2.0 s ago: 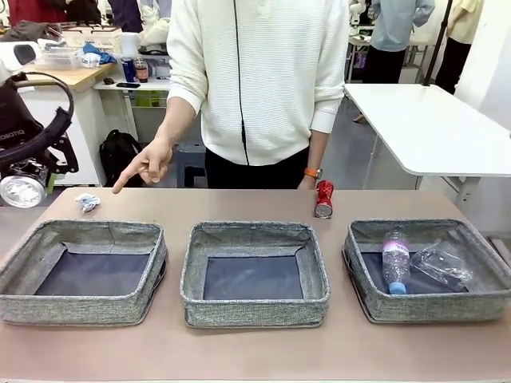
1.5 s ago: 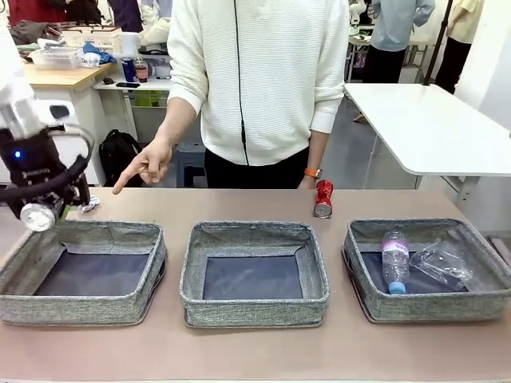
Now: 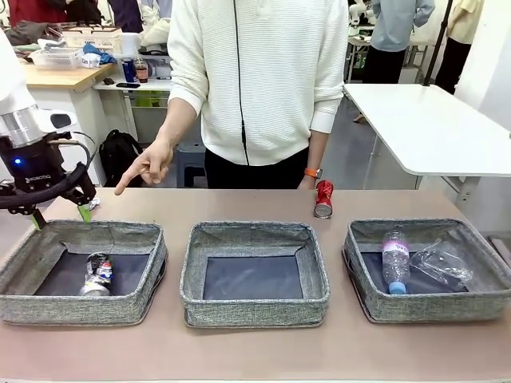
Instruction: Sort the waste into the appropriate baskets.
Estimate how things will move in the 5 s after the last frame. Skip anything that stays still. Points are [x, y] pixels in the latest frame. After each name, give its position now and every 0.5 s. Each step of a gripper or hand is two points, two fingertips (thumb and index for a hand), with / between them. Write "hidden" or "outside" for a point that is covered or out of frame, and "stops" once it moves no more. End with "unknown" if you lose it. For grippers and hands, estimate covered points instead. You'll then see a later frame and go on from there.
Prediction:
hand on the left: [154, 176]/[117, 194] [186, 171]/[174, 183] [208, 170]/[214, 178] [190, 189]/[187, 199] [187, 192]/[182, 203] [196, 192]/[193, 202] [212, 192]/[208, 203] stops
hand on the right: [297, 195]/[301, 205] [292, 194]/[296, 204] [286, 193]/[290, 203] [280, 193]/[284, 203] [280, 194]/[284, 204] [286, 193]/[290, 203] [293, 182]/[298, 193] [294, 149]/[305, 165] [288, 146]/[319, 166] stops
robot's left gripper: [84, 223]/[42, 230] [101, 217]/[60, 229] [45, 145]/[45, 187] outside stops
robot's right gripper: outside outside outside outside outside outside outside outside outside outside [436, 149]/[426, 104]

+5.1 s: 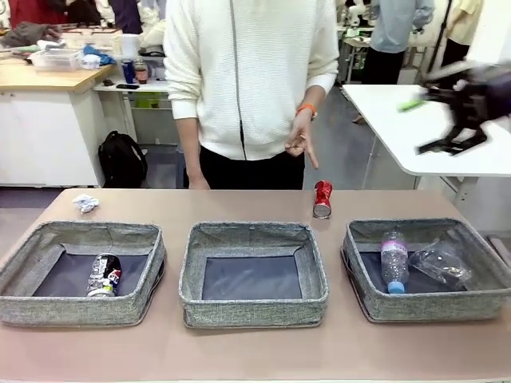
crushed red soda can: [323, 199] [323, 199] [323, 199] [323, 199] [323, 199] [324, 199] [327, 199] [329, 200] [329, 200] [330, 199] [345, 192]
robot's right gripper: [411, 152]/[392, 114] [362, 181]/[330, 163] [361, 183]/[329, 167] [352, 195]/[320, 190] [338, 199]/[308, 196] [340, 199]/[310, 196] [329, 205]/[321, 204] [331, 204]/[320, 203] [332, 205]/[321, 204] [332, 205]/[321, 204] [345, 199]/[333, 198]

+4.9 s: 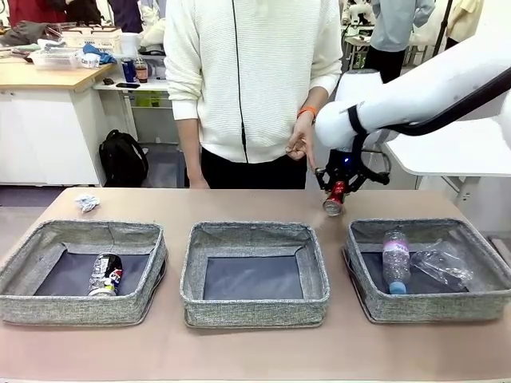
crushed red soda can: [336, 196] [380, 174] [384, 179] [377, 167] [323, 86] [299, 18] [273, 21] [244, 41] stops
hand on the left: [209, 191]/[204, 202] [209, 193]/[204, 203] [210, 193]/[204, 203] [207, 193]/[203, 203] [195, 191]/[190, 202] [194, 191]/[189, 202] [201, 192]/[196, 202] [210, 192]/[205, 203] stops
hand on the right: [287, 151]/[315, 173] [283, 162]/[280, 169] [291, 178]/[293, 187] [297, 191]/[302, 202] [292, 190]/[296, 201] [291, 191]/[296, 202] [295, 192]/[300, 203] [300, 193]/[305, 203] stops
robot's right gripper: [338, 203]/[326, 202] [381, 181]/[367, 180] [395, 180]/[378, 179] [387, 183]/[370, 182] [328, 95]/[308, 95] [311, 31]/[288, 30] [270, 31]/[246, 29] [255, 50]/[232, 50] stops

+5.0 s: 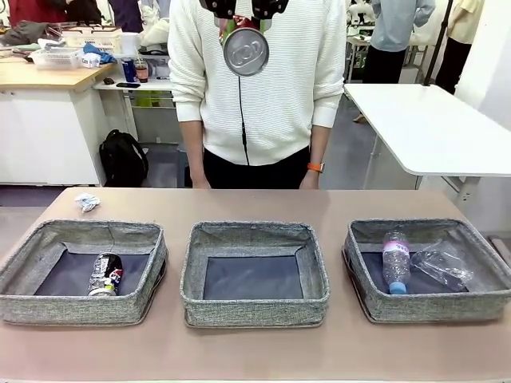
crushed red soda can: [244, 43] [244, 43] [244, 43] [244, 43] [244, 43] [244, 43] [244, 43] [244, 43] [226, 64] [183, 116] [140, 168]
hand on the right: [299, 191]/[304, 202] [272, 175]/[284, 194] [244, 158]/[264, 185] [239, 156]/[260, 185] [239, 157]/[260, 187] [221, 153]/[236, 183] [179, 144]/[179, 172] [162, 142]/[155, 170] [163, 142]/[155, 170] [166, 144]/[158, 171] [169, 145]/[161, 172]
robot's right gripper: [254, 51]/[231, 51] [254, 51]/[231, 51] [254, 51]/[231, 51] [254, 51]/[231, 51] [254, 51]/[231, 51] [254, 51]/[231, 51] [254, 51]/[231, 51] [254, 51]/[231, 51] [247, 57]/[224, 57] [146, 157]/[130, 161] [146, 173]/[132, 177]

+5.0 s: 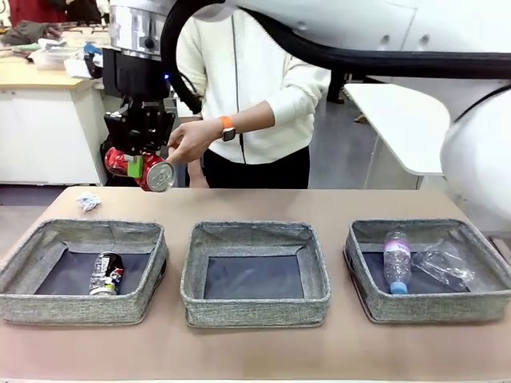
crushed black soda can: [105, 276] [105, 276] [105, 276] [80, 290] stops
crushed red soda can: [140, 168] [125, 195] [115, 227] [119, 266] stops
hand on the left: [208, 191]/[202, 202] [206, 191]/[200, 202] [205, 191]/[199, 202] [205, 191]/[198, 202] [202, 190]/[196, 201] [197, 190]/[192, 201] [192, 191]/[187, 202] [192, 192]/[187, 202] [210, 192]/[206, 203] stops
hand on the right: [169, 145]/[161, 172] [165, 144]/[155, 172] [168, 146]/[159, 172] [173, 147]/[163, 172] [189, 145]/[175, 165] [227, 162]/[219, 179] [264, 179]/[263, 192] [296, 193]/[300, 203] [305, 194]/[310, 204] stops
robot's left gripper: outside outside outside outside outside outside outside/[23, 159] [1, 99]/[23, 160] outside/[23, 151] outside/[20, 153] outside/[24, 154]
robot's right gripper: [146, 173]/[132, 177] [132, 196]/[121, 202] [119, 189]/[95, 207] [121, 184]/[94, 204] [123, 167]/[93, 186] [162, 129]/[107, 133] [273, 153]/[224, 132] [244, 140]/[192, 119] [322, 116]/[289, 69] [382, 139]/[370, 80] [377, 129]/[361, 69]

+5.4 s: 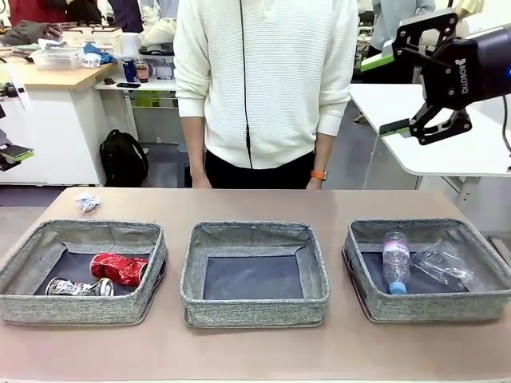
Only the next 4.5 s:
hand on the left: [212, 191]/[207, 202] [145, 155]/[134, 158] [137, 171]/[109, 179] [134, 175]/[103, 184] stops
robot's left gripper: outside/[24, 154] outside/[24, 154] outside/[24, 154] [47, 110]/[49, 150] [65, 143]/[36, 150] [66, 147]/[37, 153] [63, 169]/[33, 169] [68, 184]/[41, 184] [70, 185]/[43, 184] [77, 177]/[51, 176]

